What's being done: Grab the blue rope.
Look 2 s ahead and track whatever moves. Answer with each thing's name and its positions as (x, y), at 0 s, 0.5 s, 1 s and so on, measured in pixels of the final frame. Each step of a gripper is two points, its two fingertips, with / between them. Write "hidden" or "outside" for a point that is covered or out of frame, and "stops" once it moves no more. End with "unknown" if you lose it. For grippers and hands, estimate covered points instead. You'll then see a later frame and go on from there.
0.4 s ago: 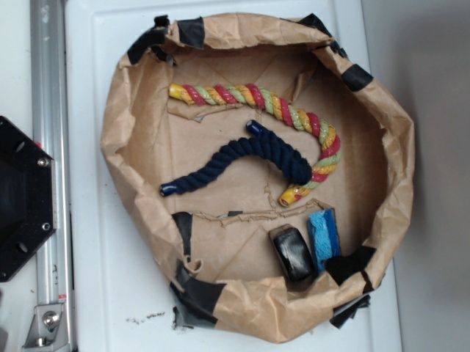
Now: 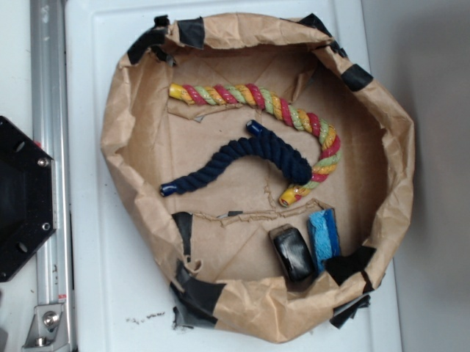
black rectangular block: (292, 253) (292, 253) (293, 255) (296, 260) (297, 263)
black robot gripper: outside outside (210, 176)/(217, 106) (271, 185)/(277, 124) (273, 176)/(280, 135)

